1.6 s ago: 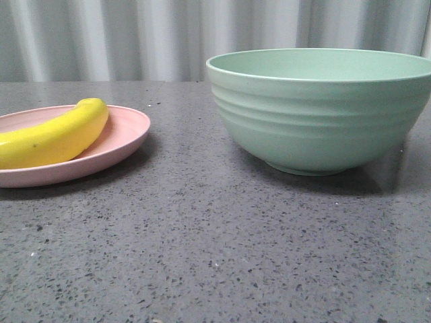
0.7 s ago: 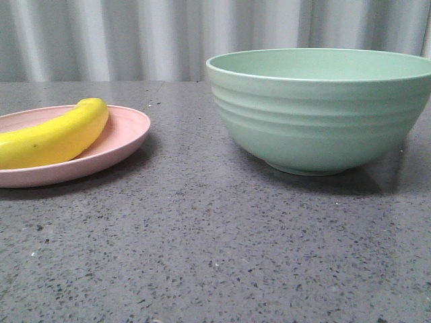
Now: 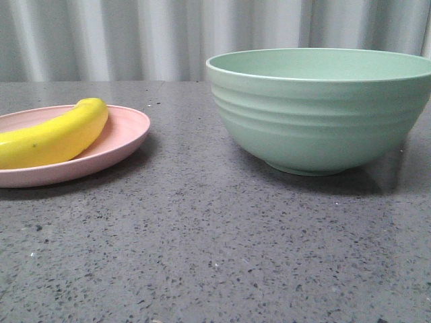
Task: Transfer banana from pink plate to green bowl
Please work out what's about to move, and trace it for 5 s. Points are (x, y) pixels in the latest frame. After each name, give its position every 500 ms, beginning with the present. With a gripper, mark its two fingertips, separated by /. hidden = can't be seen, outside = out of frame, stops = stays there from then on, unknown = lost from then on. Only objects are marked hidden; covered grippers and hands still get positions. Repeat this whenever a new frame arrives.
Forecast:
yellow banana: (44, 139) (44, 139) (44, 139) (44, 139) (44, 139) (44, 139) (44, 139) (44, 139) (43, 138) (37, 135) (53, 86)
left gripper: outside outside outside outside outside outside outside (47, 104)/(20, 101) (66, 151)/(34, 132) (70, 152)/(45, 135) (105, 103)/(82, 91)

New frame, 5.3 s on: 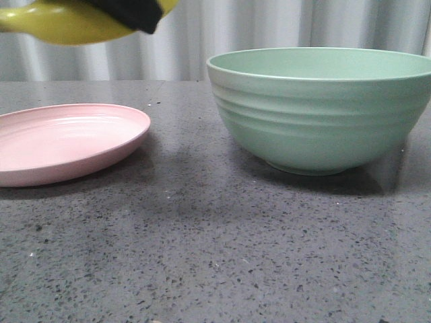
yellow banana: (82, 15) (141, 17) (143, 15) (222, 21) (302, 27) (330, 51) (335, 64) (336, 73) (334, 81) stops
left gripper: (154, 28)/(129, 22) (228, 27)/(201, 20) (230, 26)/(203, 19) outside outside outside outside outside outside outside outside
right gripper: outside outside (237, 0)/(257, 3) outside outside (301, 14)/(354, 7) outside outside outside outside outside

